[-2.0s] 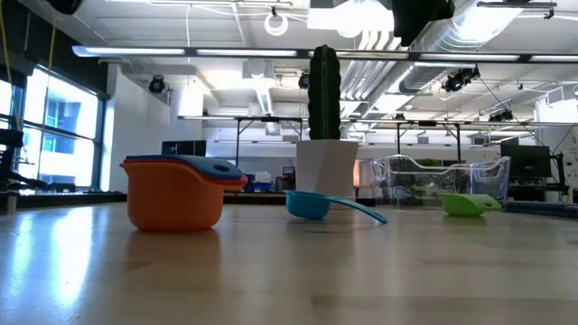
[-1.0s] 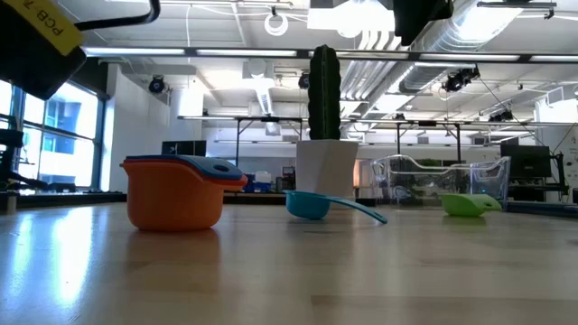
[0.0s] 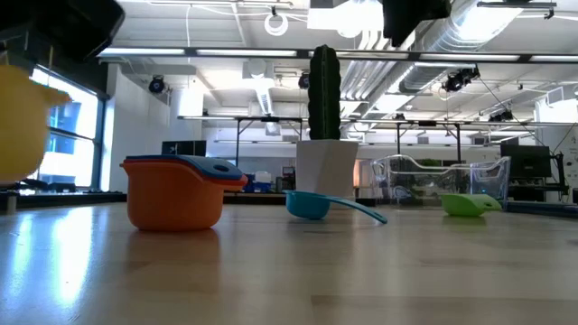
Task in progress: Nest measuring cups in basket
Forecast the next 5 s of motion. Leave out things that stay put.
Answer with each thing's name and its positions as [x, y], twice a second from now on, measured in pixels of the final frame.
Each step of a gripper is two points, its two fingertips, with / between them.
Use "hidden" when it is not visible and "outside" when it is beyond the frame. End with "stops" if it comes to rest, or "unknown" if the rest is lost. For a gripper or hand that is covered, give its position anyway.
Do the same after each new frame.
red measuring cup: [182, 185] [182, 185] [182, 185] [182, 185] [182, 185] [177, 185] [171, 186] [163, 185] stops
blue measuring cup: [183, 176] [183, 176] [183, 176] [183, 176] [183, 176] [177, 176] [169, 176] [159, 176] stops
yellow measuring cup: [11, 121] [40, 37] [65, 1] [92, 0] [108, 0] [109, 0] [107, 0] [113, 0] [116, 16] [138, 50] [165, 81]
robot's left gripper: outside [27, 31]/[27, 31] [42, 2]/[42, 1] outside outside outside outside [95, 4]/[96, 3] [108, 32]/[109, 32] [120, 63]/[121, 63] [140, 95]/[142, 94]
robot's right gripper: [386, 39]/[393, 46] [362, 34]/[370, 44] [327, 55]/[338, 67] [287, 107]/[303, 117] [260, 161]/[279, 169] [246, 203]/[266, 209] [188, 187]/[214, 201] [181, 179]/[208, 196] [261, 89]/[276, 103] [321, 86]/[329, 94] [332, 99]/[337, 104]

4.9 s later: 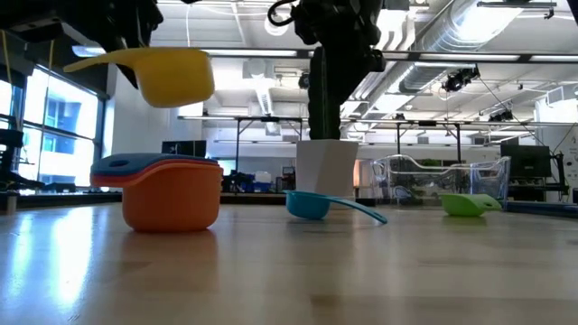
yellow measuring cup: [164, 75] [166, 106] [161, 131] [155, 156] [152, 169] [152, 169] [152, 169] [158, 169] [163, 170] stops
robot's left gripper: [141, 88]/[142, 88] [141, 115]/[143, 115] [147, 133]/[148, 133] [137, 134]/[152, 131] [103, 124]/[126, 119] [51, 132]/[67, 130] [58, 172]/[71, 171] [78, 181]/[89, 177] [91, 180]/[101, 175] [89, 91]/[92, 74] outside
robot's right gripper: [332, 99]/[338, 104] [333, 100]/[338, 105] [335, 100]/[340, 105] [336, 100]/[341, 105] [337, 99]/[342, 104] [352, 82]/[360, 90] [359, 71]/[369, 81] [373, 57]/[386, 68] [386, 41]/[401, 54] [385, 38]/[403, 51] [446, 68]/[461, 70]

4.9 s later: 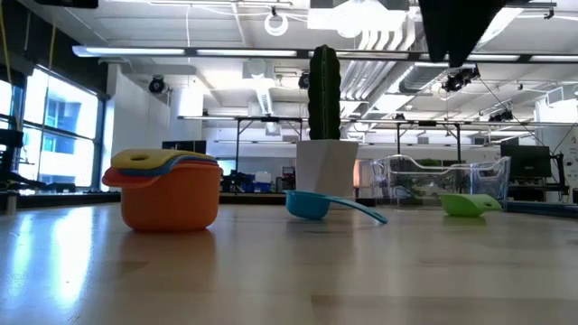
green measuring cup: [468, 204] [468, 204] [468, 204] [468, 204] [468, 204] [469, 205] [442, 179] [408, 147] [320, 82] [252, 78] [210, 104]
robot's left gripper: outside outside [99, 9]/outside [98, 18]/[99, 6] [106, 24]/[107, 14] [115, 32]/[117, 24] [120, 37]/[122, 30] [109, 32]/[106, 23] [85, 23]/[81, 13] [81, 19]/[76, 7] [79, 19]/[74, 8]
robot's right gripper: [436, 64]/[451, 68] [423, 89]/[435, 88] [394, 111]/[404, 108] [425, 149]/[435, 146] [434, 183]/[445, 180] [445, 205]/[455, 203] [442, 206]/[442, 206] [384, 140]/[384, 140] [301, 62]/[301, 62] [200, 64]/[200, 64] [166, 99]/[166, 99]

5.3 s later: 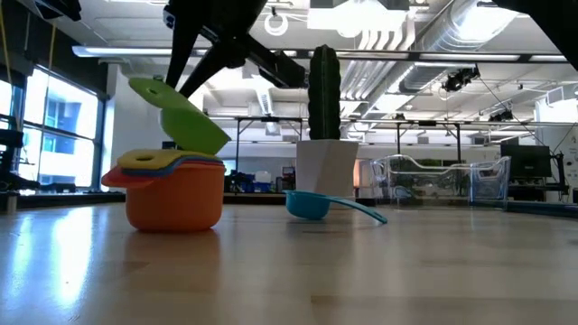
green measuring cup: [185, 120] [179, 128] [158, 160] [158, 160] [158, 160] [158, 160] [158, 160] [158, 160] [159, 160] [163, 162] [163, 162]
robot's left gripper: [79, 19]/[74, 8] [79, 19]/[74, 8] [79, 19]/[74, 8] [74, 16]/[69, 4] [73, 14]/outside [57, 68]/[49, 55] [54, 123]/[46, 108] [79, 176]/[71, 162] [106, 193]/[97, 178] [109, 188]/[100, 172] [78, 152]/[64, 133]
robot's right gripper: [167, 108]/[167, 108] [163, 105]/[168, 108] [158, 102]/[172, 110] [105, 58]/[123, 71] [165, 72]/[187, 84] [264, 116]/[284, 121] [218, 188]/[238, 193] [211, 185]/[231, 191] [191, 177]/[210, 184] [200, 181]/[219, 187] [249, 163]/[270, 168]

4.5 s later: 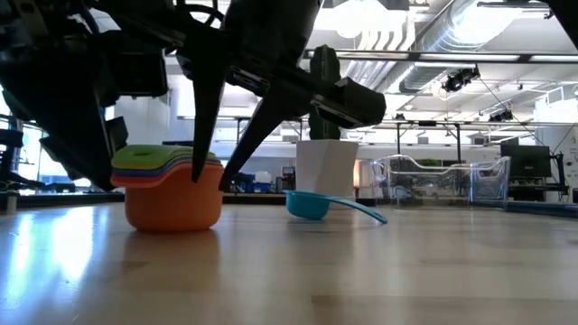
robot's left gripper: [109, 188]/[100, 172] [78, 152]/[64, 133] [84, 107]/[73, 92] [105, 85]/[101, 72] [113, 81]/[111, 68] [123, 88]/[123, 77] [131, 93]/[133, 83] [133, 94]/[135, 84] [133, 95]/[136, 85] [133, 95]/[136, 86] [124, 103]/[127, 95]
robot's right gripper: [200, 181]/[219, 187] [249, 163]/[270, 168] [350, 118]/[367, 119] [337, 105]/[347, 106] [285, 116]/[291, 119] [283, 139]/[292, 142] [291, 176]/[299, 176] [291, 188]/[300, 187] [292, 204]/[301, 201] [297, 204]/[298, 203] [295, 196]/[296, 196]

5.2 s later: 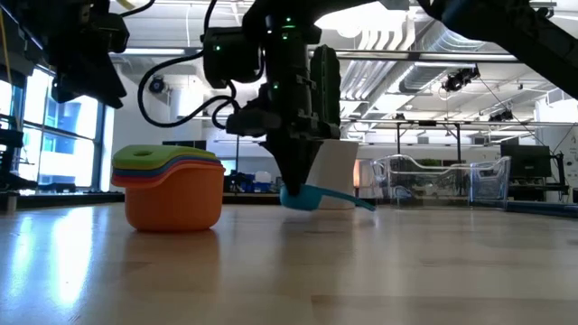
teal measuring cup: [314, 197] [310, 173] [281, 107] [201, 65] [185, 77] [176, 102] [176, 108] [175, 121] [175, 139] [175, 154] [175, 154]
robot's left gripper: [122, 105]/[125, 96] [122, 105]/[123, 97] [118, 104]/[116, 96] [114, 102]/[110, 94] [108, 100]/[104, 91] [108, 101]/[103, 91] [108, 101]/[103, 91] [109, 100]/[104, 91] [109, 100]/[104, 91] [105, 102]/[100, 93] [89, 97]/[81, 86]
robot's right gripper: [296, 194]/[296, 194] [286, 165]/[286, 165] [246, 91]/[246, 91] [179, 43]/[179, 43] [173, 33]/[173, 33] [160, 80]/[160, 80] [161, 86]/[162, 86] [160, 108]/[160, 108] [158, 108]/[166, 112] [154, 104]/[168, 111] [192, 97]/[213, 104]

